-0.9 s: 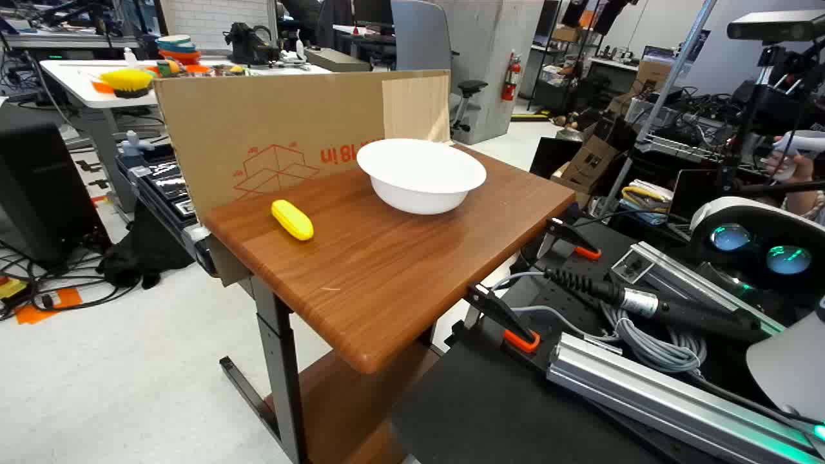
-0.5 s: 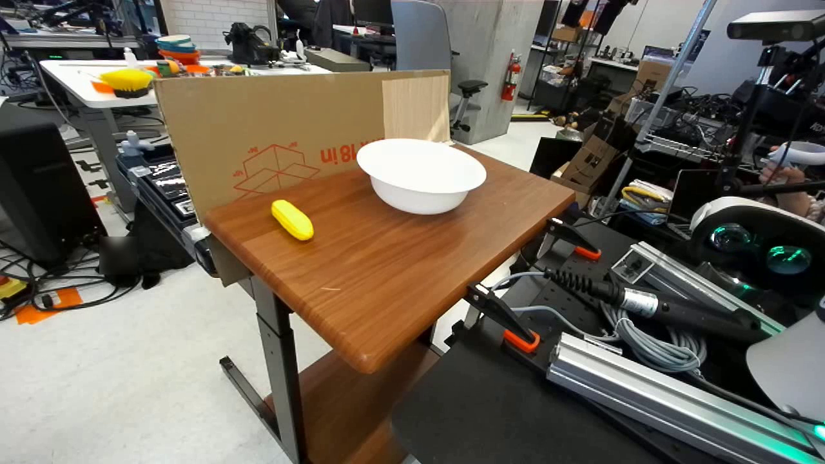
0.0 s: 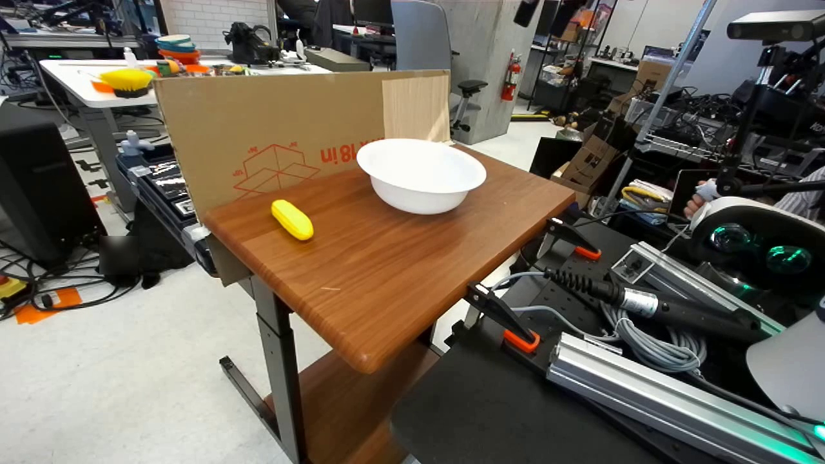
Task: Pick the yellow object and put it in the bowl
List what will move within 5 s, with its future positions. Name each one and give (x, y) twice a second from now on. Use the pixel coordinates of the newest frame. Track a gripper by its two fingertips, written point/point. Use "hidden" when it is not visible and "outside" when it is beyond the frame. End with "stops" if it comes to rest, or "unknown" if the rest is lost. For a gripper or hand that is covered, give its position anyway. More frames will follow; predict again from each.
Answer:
yellow toy corn cob: (293, 219) (293, 219) (293, 219) (293, 219) (293, 219) (293, 219) (293, 219) (293, 219) (293, 219) (293, 214) (298, 190)
gripper: (551, 35)/(520, 26) (432, 81)/(387, 70) (367, 117)/(311, 109) (351, 166)/(294, 174) (336, 189)/(279, 204) (337, 180)/(283, 190) (328, 180)/(274, 187) (309, 187)/(248, 196) (320, 204)/(259, 214) (316, 217)/(280, 225) (303, 196)/(283, 199)

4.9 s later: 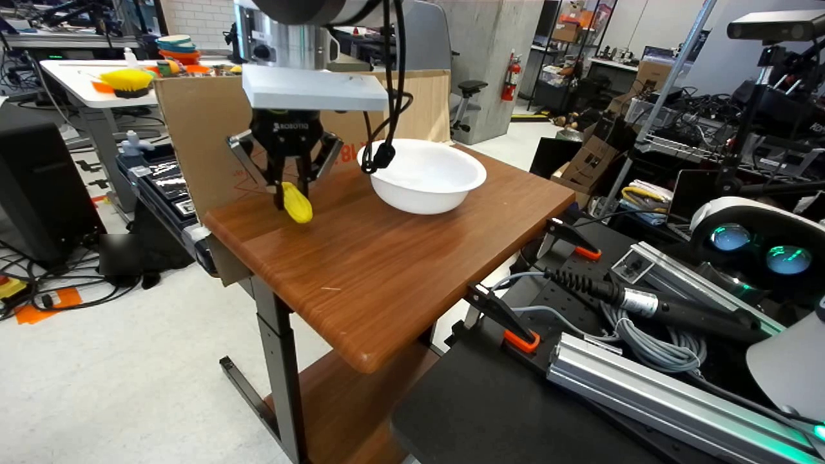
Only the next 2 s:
yellow toy corn cob: (295, 202) (319, 118) (406, 110) (408, 152) (410, 178)
gripper: (303, 203)/(284, 207) (327, 120)/(306, 118) (410, 116)/(394, 113) (416, 162)/(401, 161) (434, 175)/(398, 175)

